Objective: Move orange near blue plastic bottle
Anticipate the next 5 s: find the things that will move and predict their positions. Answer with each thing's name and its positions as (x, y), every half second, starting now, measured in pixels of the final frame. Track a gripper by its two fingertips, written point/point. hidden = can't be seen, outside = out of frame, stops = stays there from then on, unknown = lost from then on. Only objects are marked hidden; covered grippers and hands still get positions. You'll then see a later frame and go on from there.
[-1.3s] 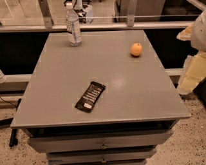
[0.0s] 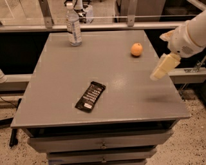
orange: (136, 50) (136, 50) (136, 50) (136, 50) (136, 50) (136, 49) (137, 49) (134, 40) (133, 37) (121, 33) (110, 28)
robot gripper: (153, 78)/(160, 37) (143, 67)/(155, 35) (135, 58)/(151, 35) (131, 56)/(148, 36) (129, 56)/(146, 38) (129, 54)/(140, 42) (131, 51)/(135, 44) (128, 42)/(132, 36) (127, 40)/(131, 33) (115, 36)/(119, 29) (104, 31)/(108, 24)

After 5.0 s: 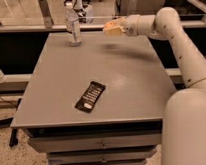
orange: (110, 28) (99, 28) (91, 30) (85, 33) (83, 36) (84, 39) (86, 41) stops
robot gripper: (104, 31)/(108, 24) (94, 31)/(97, 24) (86, 34)/(89, 26) (80, 37)/(83, 30) (78, 40)/(81, 33) (80, 43)/(82, 36) (80, 44)/(84, 37) (81, 44)/(84, 37) (80, 49)/(90, 31) (85, 49)/(96, 28) (96, 45)/(108, 24)

